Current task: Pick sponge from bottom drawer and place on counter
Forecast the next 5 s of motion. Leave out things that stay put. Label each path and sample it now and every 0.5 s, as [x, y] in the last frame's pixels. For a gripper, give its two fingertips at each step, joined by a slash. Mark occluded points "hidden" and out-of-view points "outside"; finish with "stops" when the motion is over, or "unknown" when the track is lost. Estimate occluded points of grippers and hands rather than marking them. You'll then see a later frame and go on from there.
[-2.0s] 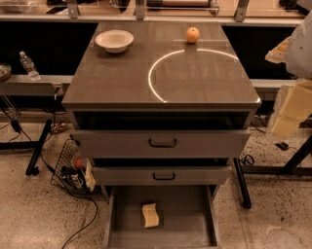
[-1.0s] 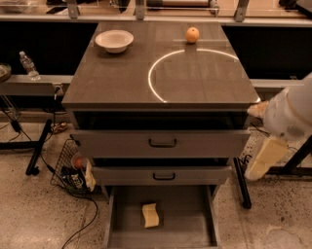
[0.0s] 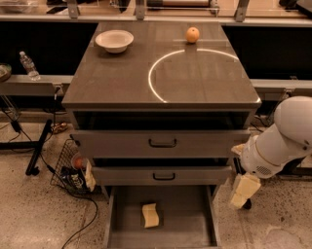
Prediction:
robot gripper: [232, 149]/[233, 206] [227, 156]/[226, 211] [214, 173]/[208, 225] [199, 181]/[193, 229] [192, 186]/[185, 231] [188, 190]/[179, 232] [186, 195]/[175, 234] [176, 198]/[164, 234] [173, 200]/[160, 235] [167, 203]/[153, 238] [163, 205]/[148, 239]

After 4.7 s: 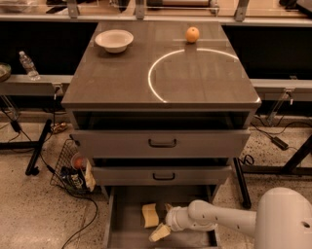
robot gripper: [165, 204]/[151, 239] [162, 205]/[146, 239] [158, 207]/[144, 235] [155, 208]/[144, 231] [152, 210]/[143, 226] [152, 208]/[146, 225] [154, 206]/[148, 223] [155, 205]/[150, 222] [156, 205]/[151, 224] [157, 205]/[152, 226] [158, 203]/[154, 224]

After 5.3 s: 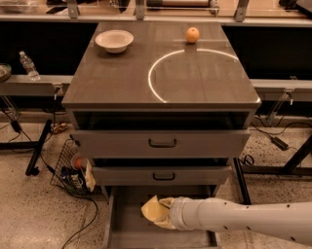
yellow sponge: [156, 210] [160, 194] [163, 185] [167, 178] [163, 154] [161, 135] [158, 124] [153, 101] [150, 94] stops
robot gripper: [159, 201]/[155, 222] [165, 185]/[159, 208] [169, 175]/[162, 200] [172, 168]/[165, 194] [169, 144]/[161, 171] [166, 124]/[160, 152] [163, 113]/[156, 141] [158, 90]/[152, 116] [155, 83]/[149, 110] stops

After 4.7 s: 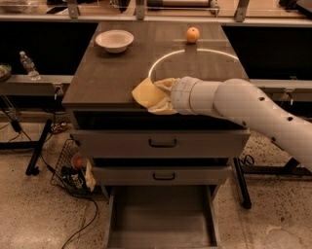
yellow sponge: [150, 94] [148, 91] [138, 83] [124, 72] [119, 68] [121, 68] [127, 68] [132, 66] [139, 69] stops
robot gripper: [155, 83]/[149, 110] [153, 81]/[148, 108] [142, 71]/[139, 100] [128, 59]/[127, 90] [124, 56]/[122, 85] [127, 58]/[123, 83] [132, 58]/[127, 81] [137, 51]/[128, 81] [145, 39]/[127, 86] [144, 39]/[127, 87] [146, 36]/[132, 75]

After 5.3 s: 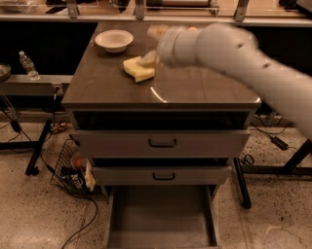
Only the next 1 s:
robot gripper: [149, 31]/[138, 63] [166, 16]/[155, 43] [184, 0]/[172, 23]

